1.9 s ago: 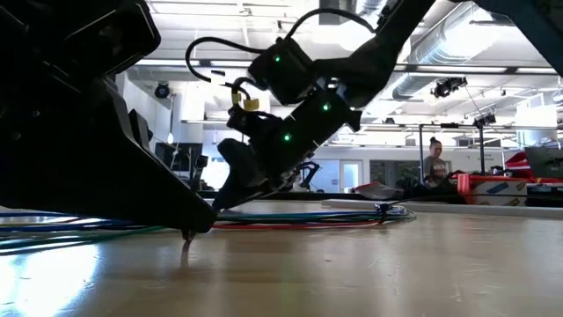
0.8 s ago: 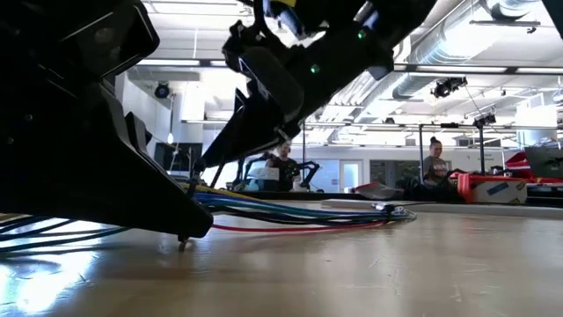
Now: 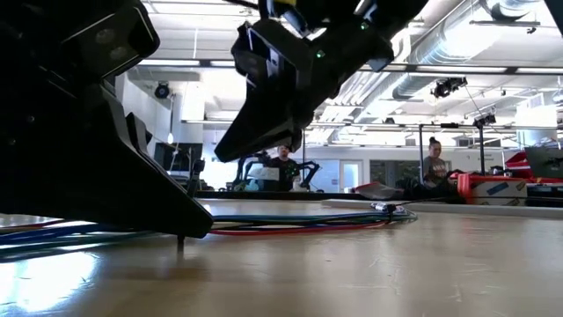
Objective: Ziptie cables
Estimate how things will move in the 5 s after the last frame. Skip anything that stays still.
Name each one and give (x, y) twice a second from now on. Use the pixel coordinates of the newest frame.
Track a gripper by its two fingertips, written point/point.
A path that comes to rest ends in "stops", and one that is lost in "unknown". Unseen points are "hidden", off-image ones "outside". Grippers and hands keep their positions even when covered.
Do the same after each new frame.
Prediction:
bundle of multicolored cables: (198, 228) (198, 228) (198, 228) (198, 228) (198, 228) (202, 218) (207, 207) (208, 207) (207, 219) (207, 222) (207, 226)
black zip tie: (187, 206) (187, 206) (186, 206) (186, 208) (186, 208) (207, 184) (228, 160) (242, 149) (246, 155) (247, 157) (248, 159)
robot's left gripper: (212, 227)/(212, 227) (212, 228)/(212, 228) (211, 230)/(211, 230) (210, 233)/(210, 233) (210, 232)/(210, 232) (200, 202)/(200, 202) (219, 161)/(219, 161) (253, 128)/(253, 128) (257, 119)/(257, 119) stops
robot's right gripper: (217, 153)/(218, 155) (188, 198)/(205, 214) (175, 196)/(192, 216) (165, 200)/(183, 221) (157, 234)/(161, 236) (217, 166)/(217, 166) (241, 145)/(241, 145) (243, 139)/(243, 139) (229, 152)/(229, 152) stops

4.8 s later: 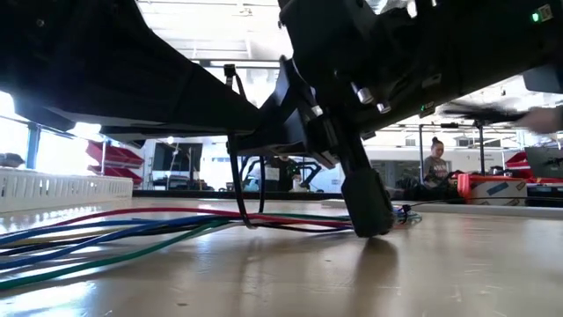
black zip tie: (247, 158) (249, 160) (251, 161) (253, 162) (255, 159) (257, 155) (259, 150) (261, 149) (261, 152) stops
robot's left gripper: (256, 120)/(256, 120) (264, 125)/(264, 125) (267, 126)/(267, 126) (269, 127)/(269, 127) (275, 107)/(275, 107) (281, 106)/(281, 106) (283, 108)/(283, 108) (280, 106)/(280, 106) (280, 107)/(280, 107) (280, 107)/(280, 107) (287, 115)/(287, 115)
robot's right gripper: (231, 156)/(231, 156) (230, 152)/(230, 152) (231, 150)/(231, 150) (231, 146)/(231, 146) (239, 155)/(239, 155) (239, 153)/(239, 153) (240, 153)/(240, 153) (240, 153)/(240, 153) (239, 148)/(239, 148) (237, 148)/(237, 148) (233, 140)/(233, 140)

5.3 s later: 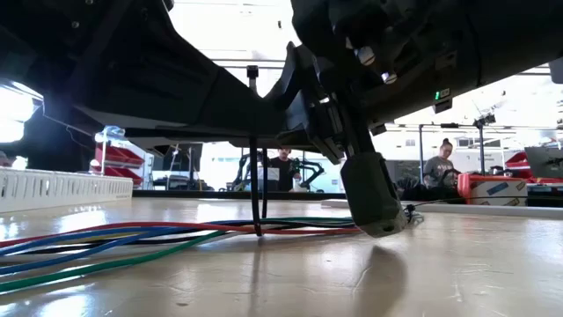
black zip tie: (259, 160) (261, 163) (264, 166) (262, 163) (262, 161) (262, 159) (263, 152) (267, 161) (264, 156) (263, 164) (264, 175)
robot's left gripper: (283, 127)/(283, 127) (292, 138)/(292, 138) (291, 138)/(291, 138) (286, 136)/(286, 136) (285, 135)/(285, 135) (285, 135)/(285, 135) (290, 144)/(290, 144) (300, 151)/(300, 151) (285, 147)/(285, 147) (288, 166)/(288, 166) (301, 194)/(301, 194)
robot's right gripper: (232, 138)/(232, 138) (231, 130)/(231, 130) (230, 126)/(230, 126) (237, 146)/(237, 137) (250, 137)/(250, 132) (250, 133)/(250, 133) (245, 137)/(245, 137) (247, 121)/(247, 121) (247, 132)/(250, 121) (303, 127)/(301, 109) (298, 132)/(314, 153)

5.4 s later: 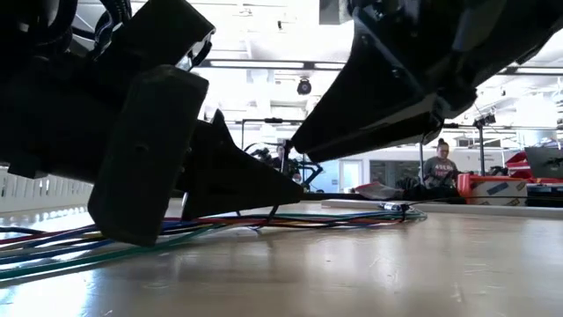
bundle of multicolored cables: (207, 228) (207, 228) (206, 227) (202, 216) (214, 181) (273, 166) (297, 201) (320, 237) (330, 251) (354, 250) (388, 250)
black zip tie: (264, 185) (261, 185) (250, 181) (226, 163) (239, 134) (277, 94) (297, 125) (317, 155) (318, 170) (352, 172) (402, 170)
robot's left gripper: (299, 193)/(299, 193) (299, 192)/(299, 192) (301, 195)/(301, 195) (283, 108)/(287, 106) (290, 106)/(293, 99) outside (286, 69)/(287, 39) (183, 141)/(153, 120) (240, 223)/(241, 225) (296, 187)/(303, 186) (371, 139)/(371, 139)
robot's right gripper: (294, 147)/(306, 155) (294, 149)/(300, 153) (296, 150)/(296, 151) (301, 145)/(301, 145) (303, 146)/(303, 146) (298, 136)/(298, 136) (332, 76)/(332, 76) outside/(313, 11) (324, 144)/(323, 158) (375, 157)/(375, 157) (411, 191)/(408, 189)

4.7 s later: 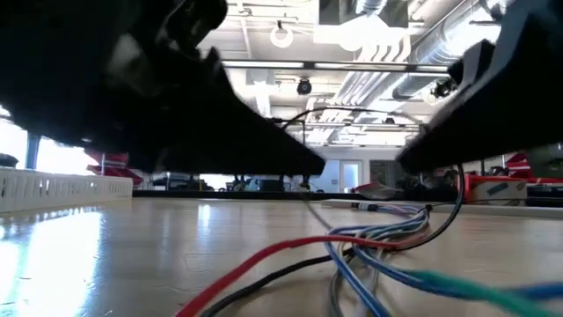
bundle of multicolored cables: (369, 250) (400, 250) (421, 247) (424, 251) (424, 252) (424, 252) (409, 250) (396, 248) (396, 248) (408, 249) (409, 249)
black zip tie: (378, 172) (418, 169) (447, 163) (451, 171) (433, 167) (433, 166) (426, 152) (420, 141) (420, 141) (441, 147) (445, 149)
robot's left gripper: (321, 167)/(322, 166) (396, 155)/(396, 155) (419, 121)/(419, 121) (435, 119)/(436, 119) (412, 120)/(420, 124) (418, 117)/(424, 120) (419, 101)/(419, 101) (416, 87)/(416, 87) (416, 88)/(416, 88) (422, 84)/(426, 86) (473, 106)/(491, 110)
robot's right gripper: (399, 167)/(399, 167) (426, 183)/(415, 177) (467, 74)/(445, 83) (456, 126)/(455, 126) (468, 154)/(468, 154) (464, 150)/(464, 150) (463, 140)/(463, 140) (489, 60)/(462, 69) (425, 57)/(421, 60) (470, 55)/(470, 55) (490, 66)/(490, 66)

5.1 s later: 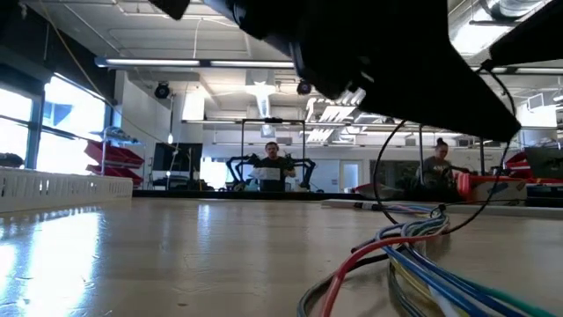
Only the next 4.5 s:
bundle of multicolored cables: (409, 249) (413, 250) (413, 250) (383, 238) (372, 242) (365, 244) (366, 241) (366, 239) (358, 244) (362, 242)
black zip tie: (446, 150) (460, 158) (459, 158) (435, 141) (449, 167) (458, 182) (461, 178) (465, 178) (471, 190) (471, 188)
robot's left gripper: (490, 120)/(509, 125) (525, 101)/(545, 103) (547, 83)/(553, 82) (470, 102)/(470, 102) (417, 174)/(417, 174) (396, 204)/(396, 204) (401, 203)/(401, 203) (404, 200)/(404, 200) (396, 213)/(396, 213) (396, 212)/(397, 215)
robot's right gripper: (492, 58)/(492, 58) (514, 55)/(514, 55) (522, 64)/(522, 64) outside outside outside (488, 156)/(463, 152) (440, 184)/(439, 184) outside outside

